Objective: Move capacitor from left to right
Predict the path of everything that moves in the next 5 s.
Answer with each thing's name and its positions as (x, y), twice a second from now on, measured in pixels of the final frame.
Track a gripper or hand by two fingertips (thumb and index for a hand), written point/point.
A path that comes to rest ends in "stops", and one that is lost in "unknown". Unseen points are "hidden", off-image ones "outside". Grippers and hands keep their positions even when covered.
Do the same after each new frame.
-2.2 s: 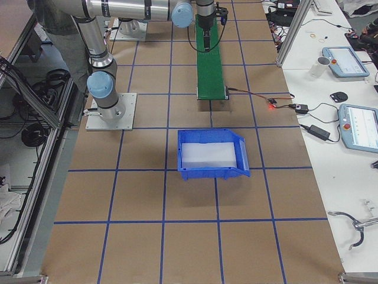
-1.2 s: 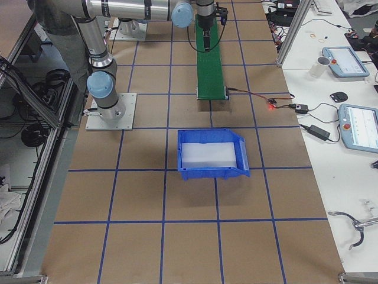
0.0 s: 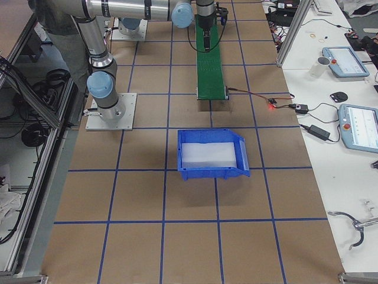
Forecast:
robot's left gripper: (206, 0)/(206, 3) (203, 10)/(203, 13) (201, 16)/(201, 19) (200, 19)/(200, 22) (200, 21)/(199, 24) (201, 19)/(201, 24) (203, 12)/(203, 19) (207, 5)/(207, 12) stops

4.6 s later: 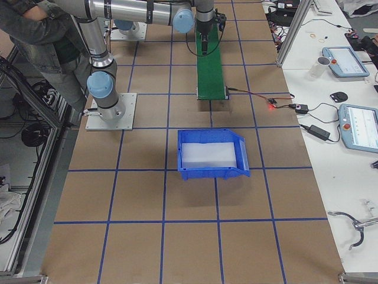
robot's right gripper: (205, 43)/(204, 54) (205, 46)/(204, 57) (206, 50)/(206, 62) (211, 53)/(210, 65) (213, 57)/(213, 69) (211, 57)/(211, 68) (209, 57)/(209, 69) (210, 57)/(210, 69) (208, 59)/(208, 71) (206, 62)/(205, 72) (203, 67)/(202, 71)

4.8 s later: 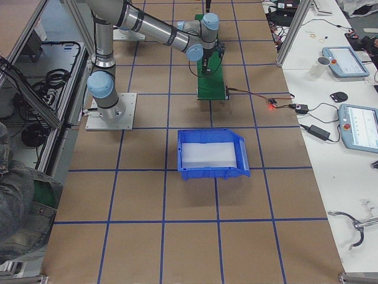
small black capacitor: (207, 71) (211, 70) (215, 70) (215, 83) (213, 108) (211, 127) (211, 141) (210, 151) (210, 153) stops
robot's right gripper: (204, 64)/(203, 72) (203, 67)/(202, 71) (209, 64)/(209, 68) (213, 80)/(213, 84) (210, 106)/(211, 111) (202, 129)/(203, 135) (207, 141)/(208, 147) (204, 149)/(204, 155) (206, 149)/(207, 155) (208, 146)/(209, 158) (211, 135)/(213, 152)

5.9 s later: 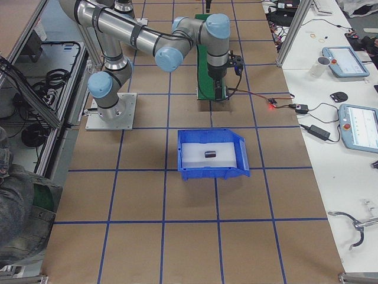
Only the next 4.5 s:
human hand on the right: outside outside outside outside outside outside (125, 143)/(130, 146) (137, 157)/(141, 160) (120, 160)/(125, 164) (43, 137)/(52, 140)
human hand on the left: outside outside outside outside outside outside (41, 122)/(45, 128) (50, 131)/(54, 137) (59, 140)/(63, 147) (61, 144)/(66, 153)
robot's left gripper: (207, 4)/(207, 12) (207, 4)/(207, 12) (208, 4)/(207, 12) (207, 4)/(207, 12) (207, 4)/(207, 12) (207, 2)/(207, 10) (206, 1)/(207, 9) (206, 1)/(207, 9) outside/(207, 5) outside
robot's right gripper: (216, 87)/(217, 102) (214, 62)/(215, 74) (211, 49)/(210, 61) (209, 45)/(208, 57) stops

